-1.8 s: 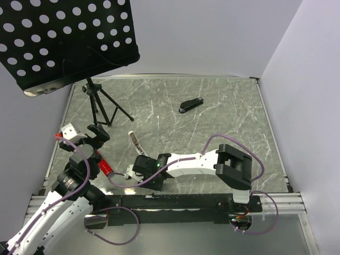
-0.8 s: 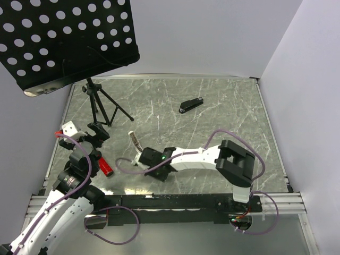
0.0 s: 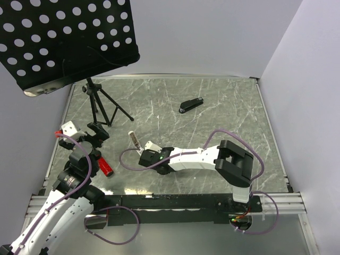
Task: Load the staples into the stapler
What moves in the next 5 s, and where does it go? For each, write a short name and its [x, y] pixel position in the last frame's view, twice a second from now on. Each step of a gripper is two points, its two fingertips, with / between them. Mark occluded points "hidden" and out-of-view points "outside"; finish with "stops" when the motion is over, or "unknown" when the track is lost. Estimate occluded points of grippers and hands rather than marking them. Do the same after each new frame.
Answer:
robot's left gripper: [80, 134]/[99, 123] [81, 134]/[99, 123] [81, 133]/[99, 123] [81, 133]/[100, 123] [91, 130]/[110, 124] [121, 127]/[137, 133] [144, 135]/[153, 133] [153, 138]/[159, 128] [127, 135]/[139, 126] [103, 135]/[118, 127] [89, 139]/[105, 131]
robot's right gripper: [175, 160]/[175, 160] [170, 165]/[174, 160] [169, 168]/[173, 163] [170, 168]/[173, 165] [170, 168]/[171, 166] [170, 155]/[172, 154] [171, 143]/[172, 142] [169, 141]/[171, 139] [166, 165]/[173, 159] [160, 174]/[169, 162] [162, 174]/[167, 166]

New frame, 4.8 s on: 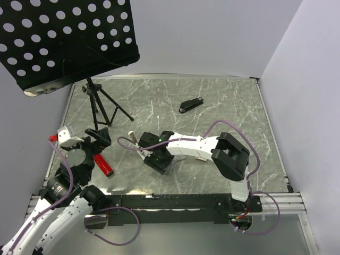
robot's left gripper: [90, 136]/[106, 128] [88, 138]/[104, 130] [88, 137]/[106, 129] [96, 134]/[114, 129] [120, 131]/[136, 138] [149, 137]/[158, 156] [162, 135]/[166, 157] [167, 139]/[170, 154] [170, 139]/[172, 151] [172, 143]/[172, 149] [171, 142]/[173, 148]
robot's right gripper: [162, 173]/[168, 164] [164, 173]/[167, 167] [164, 173]/[166, 169] [165, 171]/[166, 170] [168, 156]/[169, 155] [173, 143]/[174, 143] [171, 145]/[171, 144] stops

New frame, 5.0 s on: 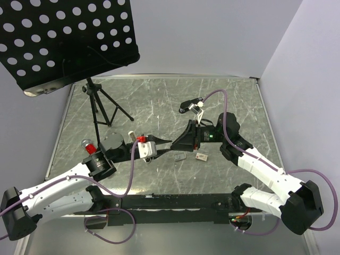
robot's left gripper: [172, 142]/[173, 148] [166, 144]/[168, 148] [161, 157]/[164, 160] [161, 163]/[165, 165] [160, 163]/[165, 167] [156, 151]/[170, 159] [116, 120]/[135, 118] [100, 137]/[117, 131] [92, 133]/[109, 126] stops
robot's right gripper: [171, 147]/[171, 145] [177, 142]/[183, 139] [190, 140]/[202, 139] [193, 142]/[205, 141] [193, 143]/[205, 141] [193, 144]/[206, 142] [182, 153]/[195, 148] [162, 161]/[169, 156] [162, 167]/[167, 164] stops

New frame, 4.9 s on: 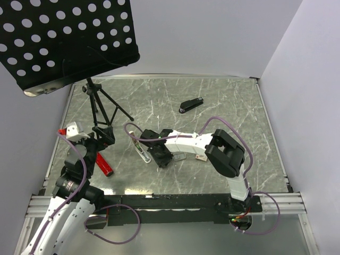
robot's right gripper: [162, 166]/[166, 164] [161, 165]/[165, 163] [162, 164]/[164, 163] [161, 163]/[163, 162] [148, 150]/[150, 149] [141, 146]/[142, 145] [140, 149]/[142, 148] [142, 151]/[143, 150] stops

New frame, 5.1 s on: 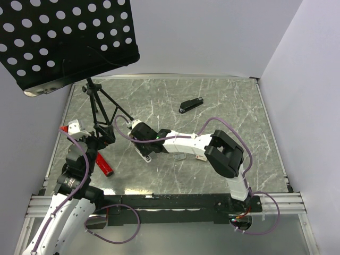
robot's right gripper: [142, 152]/[143, 151] [141, 151]/[142, 151] [141, 151]/[142, 150] [141, 151]/[142, 150] [141, 151]/[142, 150] [142, 152]/[143, 151] [140, 153]/[145, 149] [142, 148]/[148, 144] [141, 148]/[147, 144] [144, 152]/[149, 148] [146, 153]/[151, 149]

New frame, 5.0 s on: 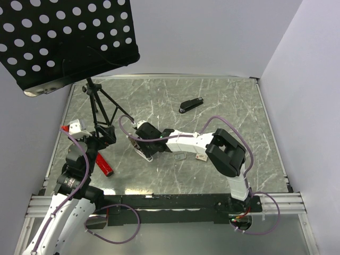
white stapler: [139, 148] [140, 149] [141, 149] [142, 149] [143, 149] [143, 149] [142, 150] [141, 151] [141, 155] [138, 154] [137, 154]
robot's left gripper: [95, 132]/[112, 126] [97, 132]/[115, 126] [112, 137]/[128, 132] [120, 136]/[133, 131] [125, 136]/[135, 131] [131, 135]/[136, 133] [133, 139]/[138, 138] [137, 139]/[142, 137] [147, 159]/[147, 159] [132, 147]/[141, 142] [125, 151]/[136, 146]
robot's right gripper: [146, 153]/[151, 149] [148, 152]/[154, 146] [152, 161]/[156, 157] [149, 161]/[152, 157] [150, 161]/[151, 159] [151, 160]/[151, 160] [150, 160]/[151, 160] [150, 160]/[151, 160] [150, 161]/[151, 160] [155, 157]/[158, 154] [160, 157]/[166, 154]

